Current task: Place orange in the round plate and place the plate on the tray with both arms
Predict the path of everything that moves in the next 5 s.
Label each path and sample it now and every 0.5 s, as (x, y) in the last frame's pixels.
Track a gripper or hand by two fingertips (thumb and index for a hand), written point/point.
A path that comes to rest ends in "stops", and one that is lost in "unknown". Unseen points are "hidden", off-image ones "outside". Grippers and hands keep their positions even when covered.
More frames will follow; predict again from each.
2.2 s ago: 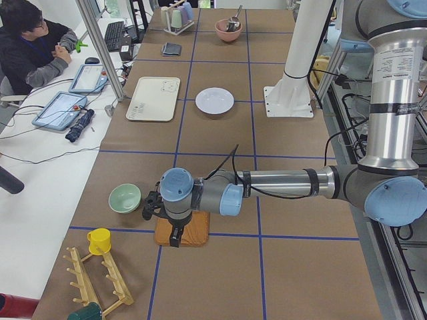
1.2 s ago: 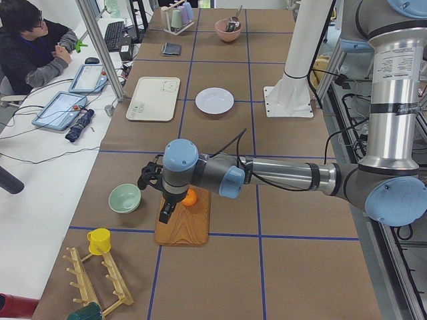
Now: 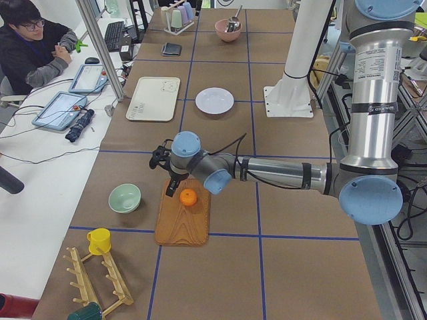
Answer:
orange: (189, 197) (189, 197) (189, 197) (189, 196) (189, 188) (188, 158) (187, 128) (194, 104) (211, 94) (217, 96) (219, 97)
human hand on the left: (59, 47)/(57, 46) (73, 51)/(75, 51) (86, 55)/(94, 57) (91, 56)/(99, 59) stops
human hand on the right: (57, 46)/(53, 53) (56, 47)/(52, 52) (55, 48)/(51, 52) (55, 49)/(51, 52) (55, 49)/(51, 52) (55, 49)/(51, 52) (55, 49)/(51, 52) (55, 49)/(51, 52) (55, 49)/(51, 52) (54, 48)/(50, 53) (72, 38)/(73, 42)
robot's left gripper: (171, 194)/(180, 175) (182, 203)/(189, 185) (184, 204)/(190, 187) (184, 206)/(190, 190) (186, 202)/(191, 189) (178, 179)/(184, 167) (176, 140)/(179, 129) (194, 109)/(194, 99) (212, 102)/(213, 93) (218, 102)/(218, 93) (217, 101)/(218, 89)

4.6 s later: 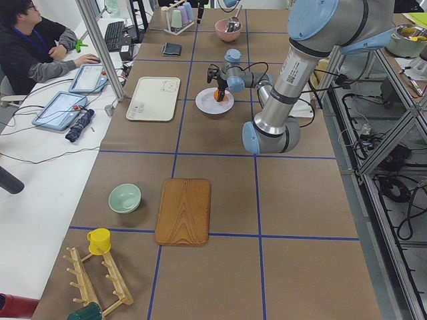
human hand on the right: (53, 48)/(49, 53) (79, 35)/(82, 38) (100, 26)/(108, 27) (105, 28)/(113, 27) (110, 29)/(118, 27) stops
robot's left gripper: (218, 102)/(218, 92) (216, 99)/(217, 87) (198, 101)/(201, 89) (162, 128)/(171, 116) (131, 188)/(142, 170) (124, 246)/(137, 221) (130, 256)/(143, 230) (131, 257)/(143, 231) stops
robot's right gripper: (197, 25)/(198, 19) (197, 25)/(197, 19) (197, 29)/(194, 25) (203, 42)/(201, 40) (209, 60)/(210, 59) (220, 77)/(224, 76) (227, 89)/(232, 87) (226, 92)/(229, 91) (223, 92)/(225, 91) stops

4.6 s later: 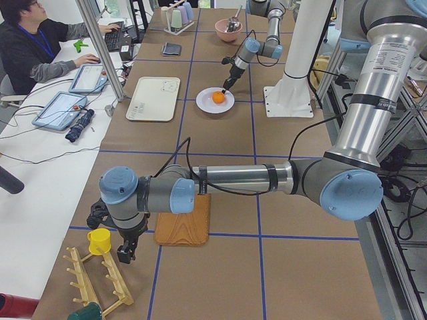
orange: (218, 97) (217, 98) (217, 99) (216, 100) (216, 100) (215, 99) (213, 99) (206, 101) (202, 100) (199, 97) (192, 94)
white round plate: (215, 101) (214, 101) (213, 102) (213, 103) (213, 103) (212, 103) (211, 102) (208, 98) (205, 94) (201, 91) (195, 88)
robot's right gripper: (222, 94)/(224, 93) (220, 94)/(222, 93) (219, 96)/(222, 95) (219, 97)/(222, 96) (219, 98)/(221, 97) (219, 97)/(220, 97) (216, 91)/(217, 91) (210, 84)/(210, 84) (206, 80)/(207, 80) (203, 76)/(203, 76) (190, 68)/(191, 69)

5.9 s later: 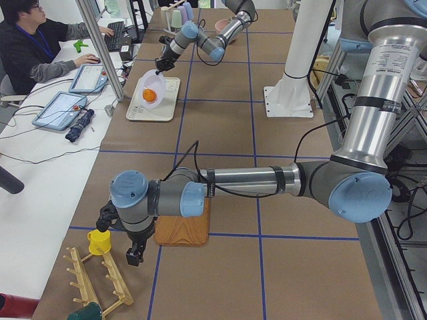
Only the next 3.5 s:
robot's left gripper: (140, 261)/(151, 234) (140, 260)/(151, 234) (140, 261)/(152, 234) (150, 250)/(158, 223) (177, 232)/(182, 205) (180, 230)/(185, 204) (184, 239)/(188, 212) (185, 242)/(189, 216)
robot's right gripper: (154, 77)/(155, 77) (153, 79)/(155, 79) (155, 73)/(163, 72) (161, 56)/(166, 51) (174, 27)/(174, 21) (194, 7)/(193, 1) (210, 6)/outside (210, 4)/outside

